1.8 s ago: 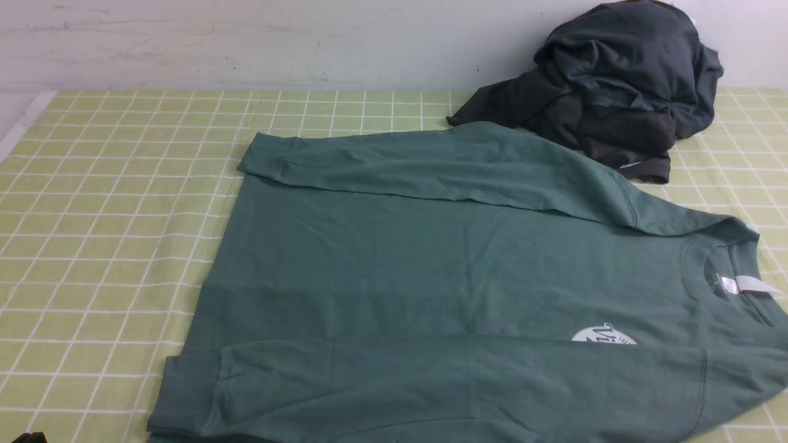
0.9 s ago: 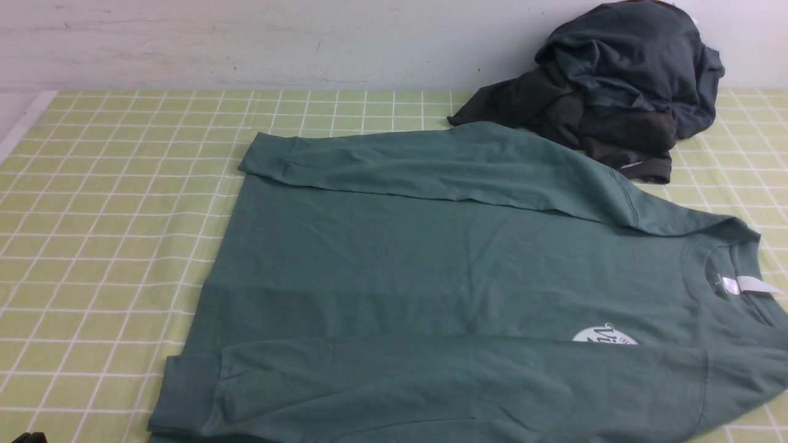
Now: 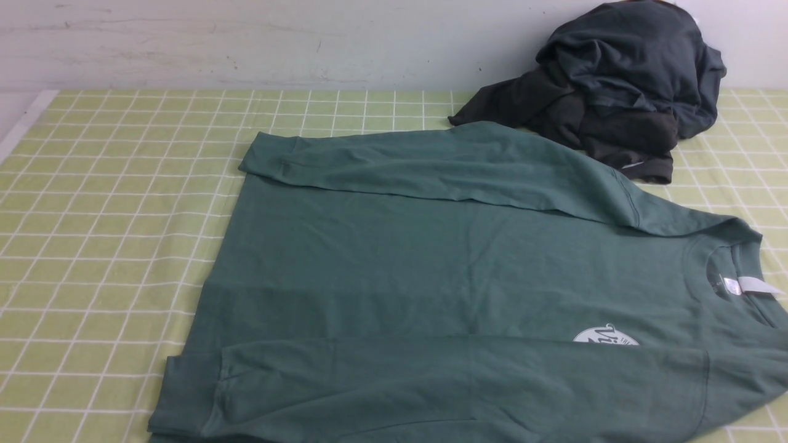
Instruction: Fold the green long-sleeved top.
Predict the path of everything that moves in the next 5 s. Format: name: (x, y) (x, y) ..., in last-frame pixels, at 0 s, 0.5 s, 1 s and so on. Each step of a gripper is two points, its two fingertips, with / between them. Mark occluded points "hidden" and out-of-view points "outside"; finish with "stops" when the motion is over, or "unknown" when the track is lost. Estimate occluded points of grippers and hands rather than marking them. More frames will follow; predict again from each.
robot's left gripper: outside outside (176, 370)/(183, 370) (164, 374)/(202, 374) (197, 343)/(200, 343) (186, 351)/(198, 351) (205, 306)/(207, 306) (236, 114)/(238, 114) (229, 153)/(242, 155) (250, 168)/(273, 167) (260, 144)/(261, 144)
robot's right gripper: outside outside (639, 328)/(639, 328) (625, 331)/(625, 331) (623, 331)/(623, 331) (622, 329)/(622, 329) (622, 328)/(622, 328) (631, 326)/(631, 326) (632, 324)/(632, 324) (627, 311)/(627, 311) (627, 311)/(627, 311)

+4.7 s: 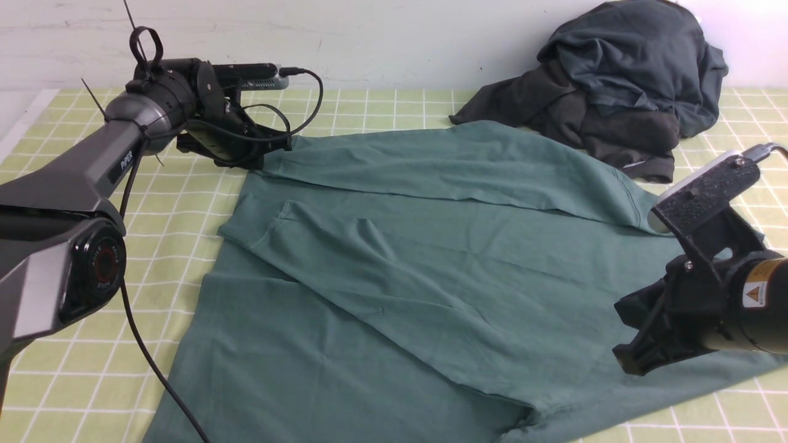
green long-sleeved top: (456, 294) (455, 297) (454, 301) (453, 303) (454, 302) (456, 300) (457, 299) (456, 291) (447, 259) (456, 226) (468, 207)
robot's left gripper: (258, 164)/(266, 164) (254, 140)/(256, 140) (207, 278)/(211, 279) (180, 378)/(209, 410) outside (205, 403)/(205, 404) (205, 402)/(206, 403) (207, 402)/(208, 403) (203, 367)/(204, 368) (253, 120)/(253, 120) (265, 125)/(275, 129)
robot's right gripper: (627, 311)/(627, 311) (632, 319)/(632, 319) (665, 300)/(665, 300) (653, 319)/(653, 319) (623, 329)/(623, 329) (629, 340)/(629, 340) (712, 419)/(713, 375) (694, 398)/(695, 377) (709, 339)/(710, 338) (663, 180)/(664, 179) (627, 165)/(632, 161)

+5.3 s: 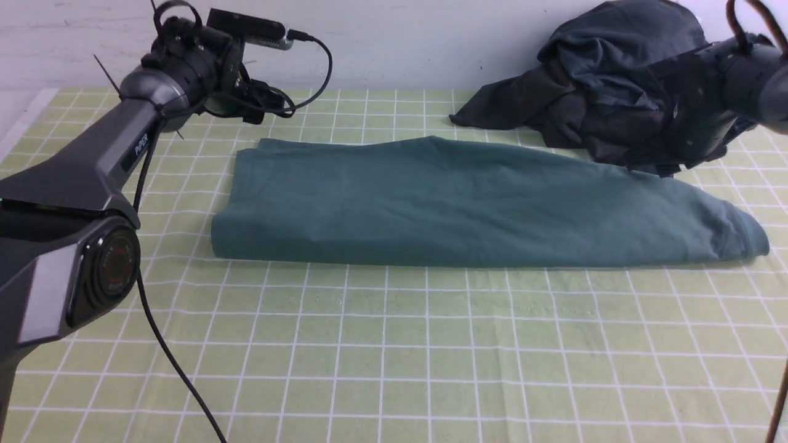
green long-sleeved top: (468, 208) (468, 208) (468, 208) (512, 205) (478, 201) (433, 208) (427, 215) stops
robot's left gripper: (226, 104)/(259, 110) (194, 34)/(194, 34) (113, 141)/(113, 141) outside (55, 379)/(55, 379) (57, 378)/(57, 378) (57, 376)/(57, 376) (57, 374)/(57, 374) (57, 373)/(57, 373) (55, 377)/(55, 377) (37, 366)/(37, 366)
robot's right gripper: (659, 172)/(682, 165) (738, 221)/(767, 221) (726, 245)/(750, 249) outside outside (328, 172)/(345, 167) (351, 140)/(364, 134) (321, 224)/(326, 220) (306, 214)/(317, 209) (313, 161)/(326, 154) outside

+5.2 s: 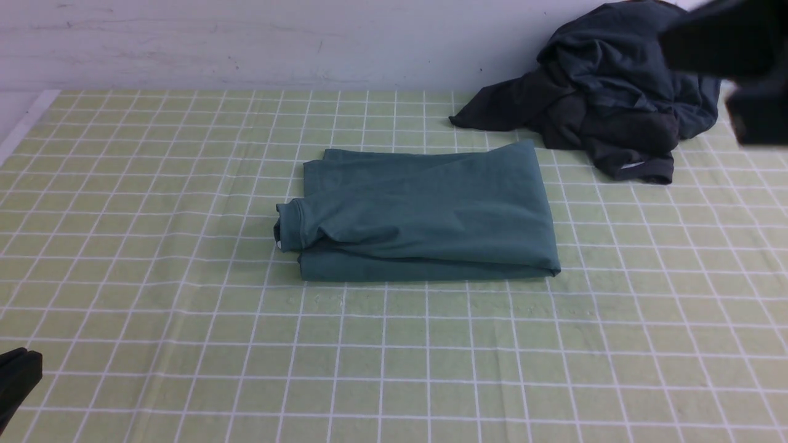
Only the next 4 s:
robot's left gripper: (27, 366)/(27, 366) (28, 370)/(28, 370) (28, 372)/(28, 372) (29, 379)/(29, 379) (28, 380)/(29, 380) outside stops
robot's right gripper: (681, 32)/(681, 32) (699, 391)/(699, 391) outside outside stops

